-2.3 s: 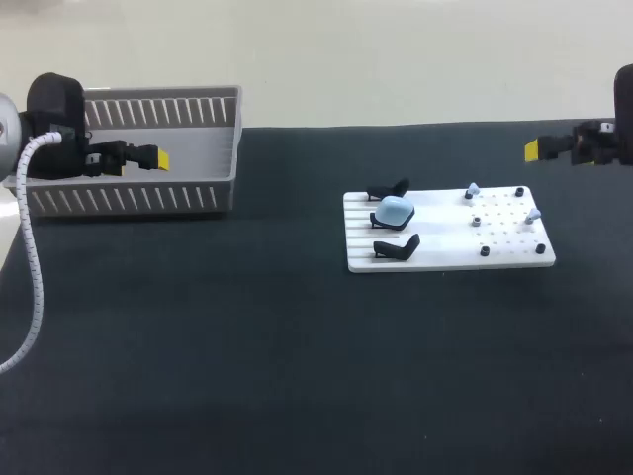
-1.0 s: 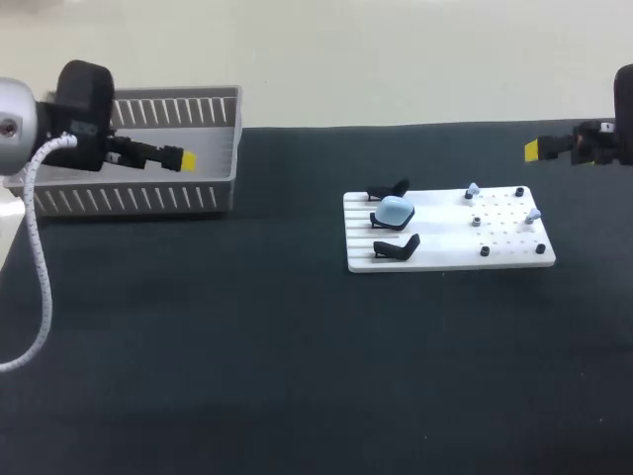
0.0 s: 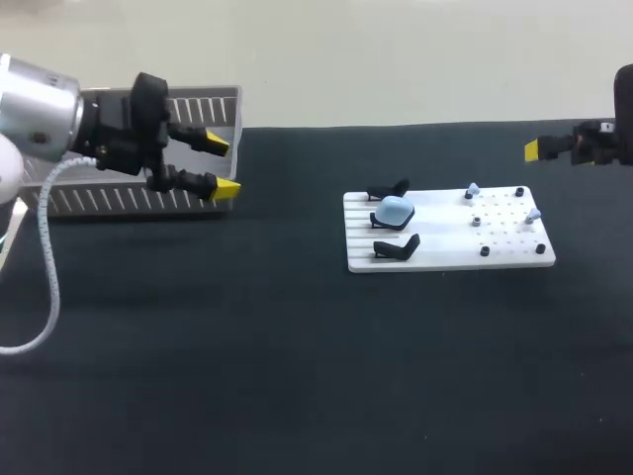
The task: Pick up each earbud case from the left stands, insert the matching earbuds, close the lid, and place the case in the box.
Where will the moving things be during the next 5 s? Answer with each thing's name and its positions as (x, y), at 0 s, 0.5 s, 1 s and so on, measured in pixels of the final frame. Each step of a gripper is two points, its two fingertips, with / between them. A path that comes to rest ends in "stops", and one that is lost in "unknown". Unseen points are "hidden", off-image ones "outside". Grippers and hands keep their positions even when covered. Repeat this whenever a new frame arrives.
robot's left gripper: (224, 151)/(234, 189) (239, 150)/(242, 188) (243, 145)/(245, 185) (297, 154)/(294, 196) (330, 172)/(326, 212) (345, 189)/(343, 229) (354, 200)/(352, 228) (364, 200)/(362, 224) (371, 202)/(369, 221) (378, 204)/(375, 222) (382, 206)/(380, 226)

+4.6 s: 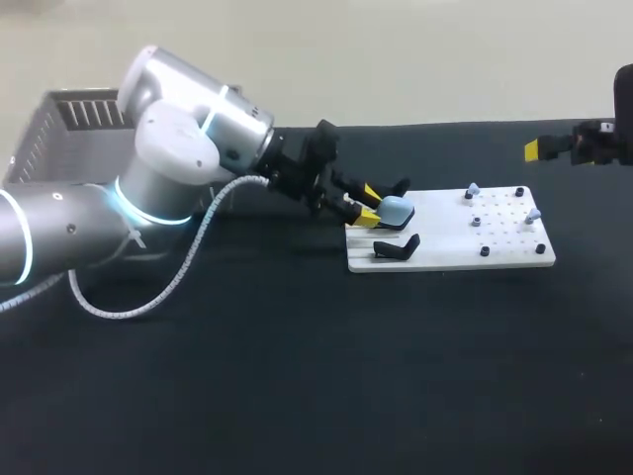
light blue earbud case: (395, 211) (395, 211) (395, 211) (395, 211) (395, 211) (395, 211) (396, 200) (397, 187) (397, 175) (401, 177) (404, 180)
robot's left gripper: (378, 205)/(376, 223) (382, 206)/(380, 227) (385, 207)/(383, 228) (386, 206)/(385, 226) (389, 206)/(387, 226) (391, 209)/(390, 224) (393, 199)/(391, 212) (398, 168)/(396, 184) (395, 171)/(394, 187) (399, 175)/(399, 190) (403, 177)/(402, 193)

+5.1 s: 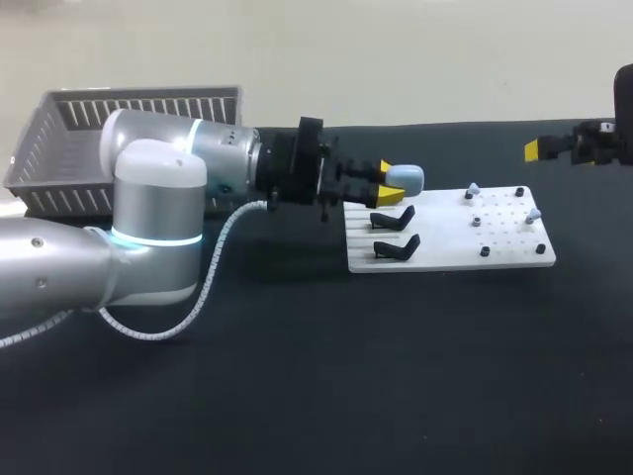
robot's right gripper: (527, 157)/(571, 160) (527, 156)/(571, 159) (512, 188)/(553, 183) (464, 208)/(506, 200) (436, 213)/(480, 207) (414, 210)/(461, 207) (401, 201)/(449, 201) (401, 195)/(448, 197) (406, 185)/(452, 189) (430, 170)/(478, 167) (485, 196)/(541, 186)

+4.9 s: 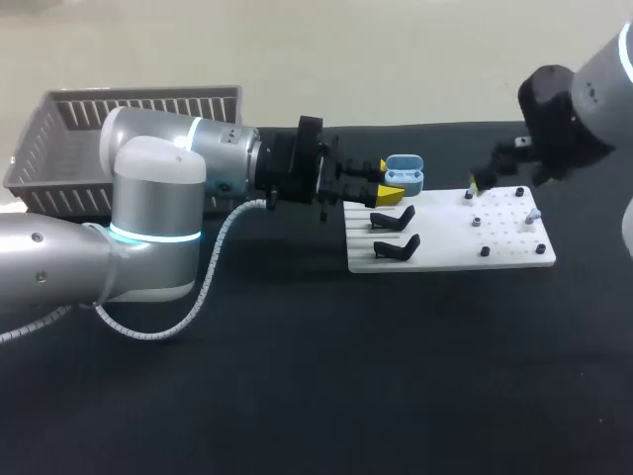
robot's right gripper: (475, 191)/(529, 183) (506, 219)/(563, 196) (521, 221)/(558, 205) (528, 223)/(554, 212) (521, 225)/(544, 214) (527, 222)/(548, 213) (530, 221)/(548, 213) (529, 223)/(545, 216) (530, 222)/(542, 217) (531, 221)/(542, 217) (527, 216)/(539, 213)

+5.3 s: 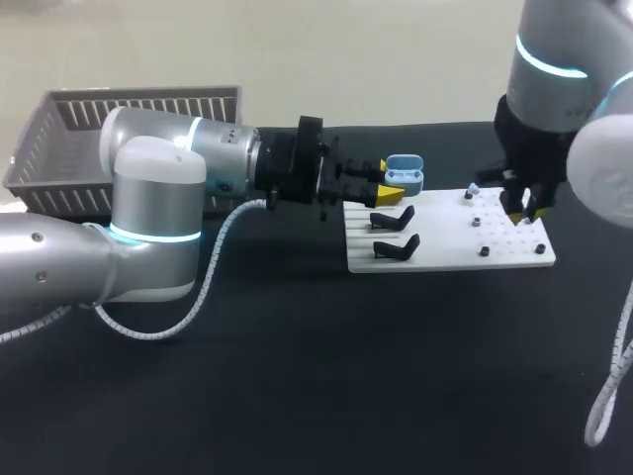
light blue earbud: (525, 215) (494, 217) (485, 213) (462, 201) (446, 193) (446, 191) (445, 185) (431, 176) (419, 169) (411, 165) (409, 166)
robot's right gripper: (516, 220)/(528, 218) (487, 224)/(500, 222) (478, 220)/(491, 219) (456, 213)/(469, 215) (436, 197)/(450, 200) (439, 200)/(453, 203) (437, 189)/(450, 195) (426, 181)/(437, 187) (416, 173)/(427, 178) (409, 169)/(420, 174) (404, 168)/(415, 173)

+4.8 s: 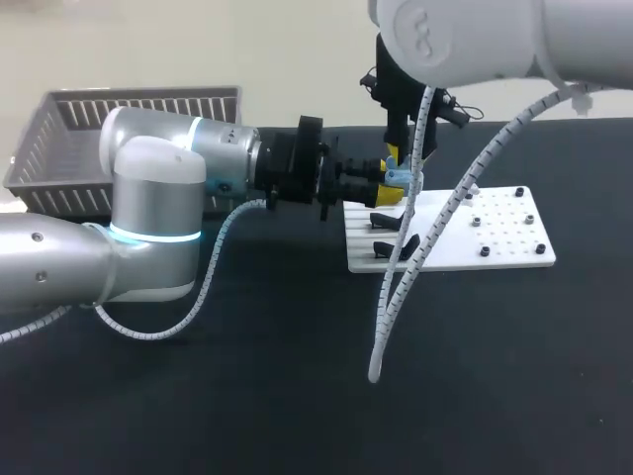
robot's right gripper: (404, 167)/(414, 172) (405, 169)/(415, 174) (408, 170)/(419, 175) (401, 167)/(425, 179) (418, 145)/(478, 175) (467, 159)/(534, 183) (490, 166)/(541, 183) (471, 178)/(515, 187) (467, 190)/(498, 196) (465, 193)/(490, 199) (465, 192)/(485, 199)

